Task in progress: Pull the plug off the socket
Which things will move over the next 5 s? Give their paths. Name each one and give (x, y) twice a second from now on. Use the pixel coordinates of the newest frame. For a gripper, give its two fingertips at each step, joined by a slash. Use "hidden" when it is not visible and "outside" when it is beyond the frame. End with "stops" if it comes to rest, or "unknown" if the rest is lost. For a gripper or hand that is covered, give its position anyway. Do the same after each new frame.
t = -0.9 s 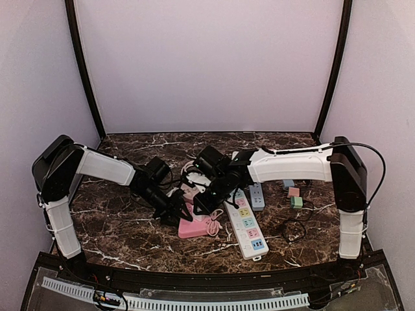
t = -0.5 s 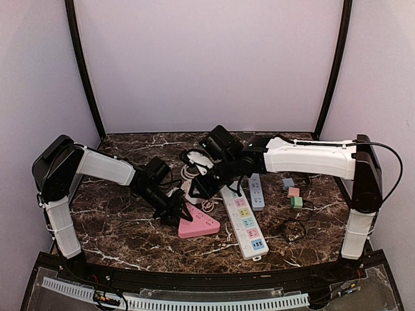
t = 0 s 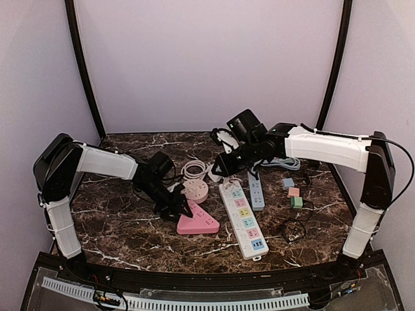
white charger plug with coiled cable: (219, 178) (260, 163) (282, 149) (300, 137) (297, 141) (297, 144) (296, 146) (299, 147) (301, 149) stops
robot's left gripper: (181, 221)/(191, 216) (180, 211)/(192, 207) (180, 205)/(192, 200) (182, 200)/(193, 195) (182, 198)/(193, 194) (183, 197)/(194, 192) (184, 197)/(194, 192) (185, 197)/(195, 192) (185, 197)/(196, 192) (178, 174)/(192, 169) (144, 152)/(165, 145)
robot's right gripper: (213, 172)/(218, 170) (255, 155)/(260, 155) (285, 134)/(289, 137) (299, 128)/(301, 132) (296, 135)/(298, 139) (297, 135)/(300, 140) (298, 137)/(300, 142) (303, 137)/(308, 143) (306, 138)/(312, 144) (300, 132)/(313, 140) (304, 135)/(324, 142)

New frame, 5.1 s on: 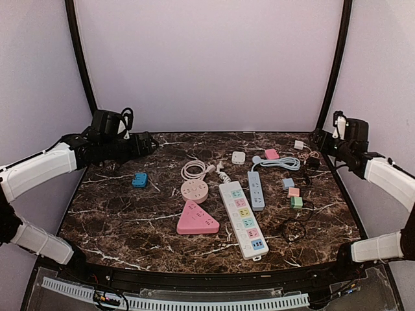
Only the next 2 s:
robot's left gripper: (138, 153)/(159, 145) (111, 161)/(133, 153) (93, 158)/(117, 152) (88, 159)/(110, 155) (93, 157)/(115, 155)
robot's right gripper: (309, 135)/(329, 142) (317, 155)/(337, 159) (306, 154)/(326, 153) stops

